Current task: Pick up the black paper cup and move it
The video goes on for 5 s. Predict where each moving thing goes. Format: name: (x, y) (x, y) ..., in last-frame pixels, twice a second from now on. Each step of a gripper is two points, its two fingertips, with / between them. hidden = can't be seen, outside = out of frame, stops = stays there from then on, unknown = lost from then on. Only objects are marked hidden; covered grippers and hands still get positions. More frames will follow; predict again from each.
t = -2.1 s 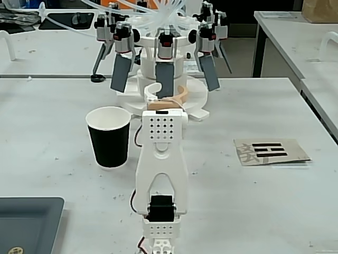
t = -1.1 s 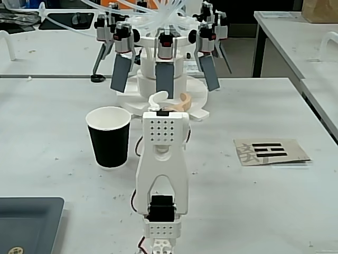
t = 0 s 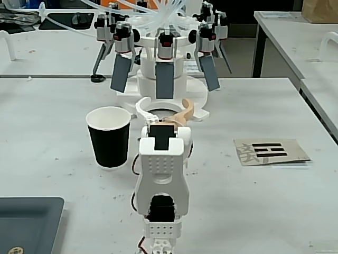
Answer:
white and tan gripper: (149, 99)/(184, 101) (137, 105)/(185, 107) (115, 108)/(172, 106) (93, 115)/(158, 107) (84, 123)/(149, 111) (78, 124)/(141, 111) (72, 123)/(133, 110) (72, 125)/(131, 112) (73, 127)/(129, 114) (77, 128)/(128, 115) (87, 127)/(128, 115)

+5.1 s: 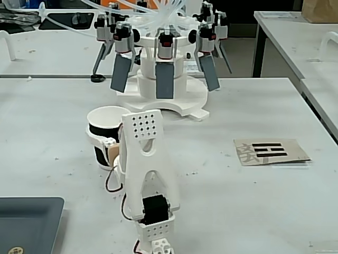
black paper cup: (110, 137) (114, 133) (116, 130) (117, 128) (122, 127) (139, 126) (154, 127) (164, 122) (164, 113) (165, 110) (165, 105)
white and tan gripper: (90, 126)/(128, 115) (94, 122)/(129, 114) (96, 119)/(130, 113) (97, 117)/(132, 112) (101, 116)/(137, 111) (119, 114)/(153, 110) (138, 113)/(169, 112) (150, 108)/(179, 109) (151, 100)/(179, 101) (152, 97)/(180, 98) (153, 93)/(180, 94)

